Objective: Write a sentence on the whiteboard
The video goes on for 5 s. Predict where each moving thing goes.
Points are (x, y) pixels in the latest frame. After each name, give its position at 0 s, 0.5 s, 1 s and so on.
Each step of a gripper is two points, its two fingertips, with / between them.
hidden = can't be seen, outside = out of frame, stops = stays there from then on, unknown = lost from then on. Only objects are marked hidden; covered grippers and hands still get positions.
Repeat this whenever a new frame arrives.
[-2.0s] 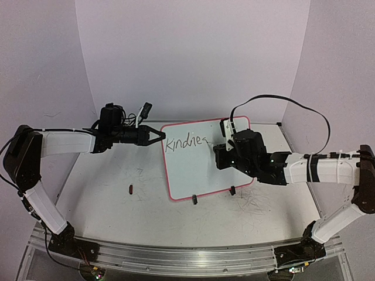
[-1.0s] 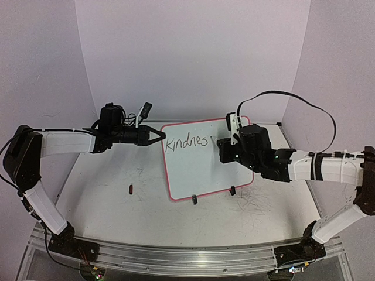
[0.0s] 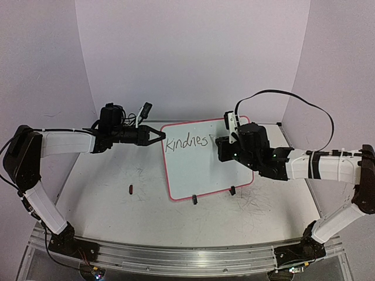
whiteboard marker: (216, 140) (216, 142) (218, 144) (219, 147) (218, 148) (230, 140) (235, 138) (233, 139) stops
robot's right gripper: (217, 140)/(219, 140) (216, 142)/(218, 141) (219, 145)/(221, 145) (220, 147)/(222, 147) (218, 149)/(220, 149) (236, 139)/(238, 138) stops

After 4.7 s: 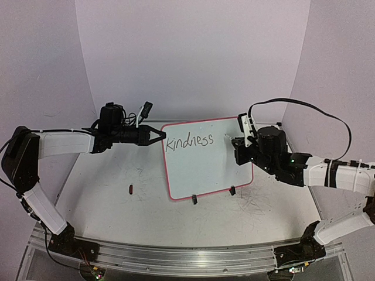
whiteboard marker: (233, 140) (232, 138) (229, 137) (227, 135) (227, 138) (228, 145) (228, 145) (228, 142) (230, 141) (229, 144) (229, 145)
robot's right gripper: (233, 141)/(235, 140) (233, 139)/(234, 138) (229, 137)/(231, 137) (227, 135)/(228, 135) (226, 137)/(228, 136) (228, 145)/(230, 145) (229, 146)/(230, 145) (229, 142)/(231, 141) (231, 141)/(233, 140) (230, 145)/(232, 144) (231, 145)/(233, 144)

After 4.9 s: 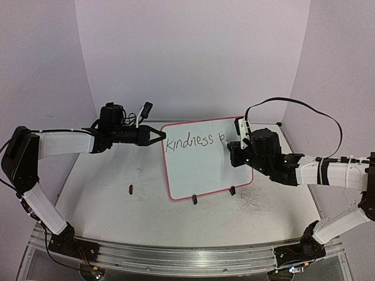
whiteboard marker: (229, 145) (231, 144) (232, 143) (233, 141) (231, 140) (232, 144) (236, 142) (238, 140) (237, 140) stops
robot's right gripper: (229, 145)/(231, 145) (233, 143)/(235, 143) (233, 143)/(235, 143) (234, 141)/(236, 141) (232, 141)/(234, 140) (233, 145)/(235, 145) (237, 142)/(239, 142) (239, 142)/(241, 142) (238, 141)/(240, 140) (237, 143)/(238, 143) (237, 144)/(239, 144)

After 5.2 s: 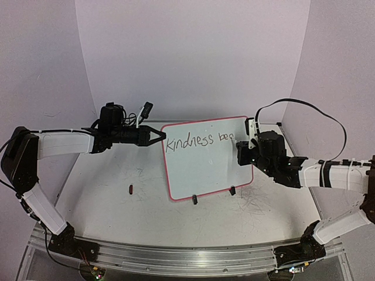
robot's right gripper: (238, 144)/(240, 144) (239, 141)/(241, 141) (239, 141)/(240, 141) (239, 149)/(241, 149) (235, 146)/(237, 146) (242, 141)/(244, 141) (241, 142)/(243, 142) (243, 141)/(245, 141) (241, 139)/(243, 138) (241, 144)/(243, 144) (247, 140)/(248, 140)

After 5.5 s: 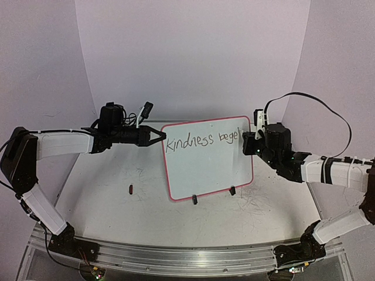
whiteboard marker: (244, 133) (244, 138) (246, 143) (244, 139) (247, 135) (250, 134) (249, 136) (248, 137) (248, 140) (250, 143) (246, 143)
robot's right gripper: (244, 134)/(246, 134) (245, 139)/(247, 139) (247, 143)/(249, 143) (244, 138)/(246, 138) (247, 137)/(249, 137) (252, 134)/(253, 134) (250, 137)/(252, 137) (249, 137)/(250, 137) (249, 141)/(251, 141) stops

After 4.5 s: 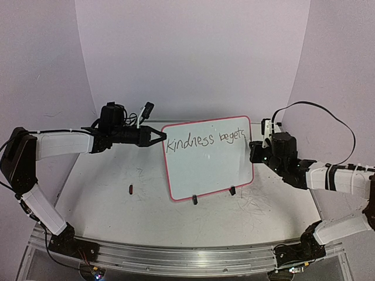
whiteboard marker: (250, 143) (248, 142) (221, 153) (194, 164) (187, 162) (188, 160) (189, 163) (187, 163) (186, 163) (187, 168) (187, 174)
robot's right gripper: (251, 143)/(253, 143) (248, 143)/(250, 143) (231, 153)/(232, 152) (187, 169)/(188, 167) (187, 163)/(189, 162) (188, 162)/(189, 160) (189, 165)/(190, 164) (187, 166)/(188, 165) (186, 164)/(187, 163) (187, 171)/(188, 170) (188, 177)/(189, 176)

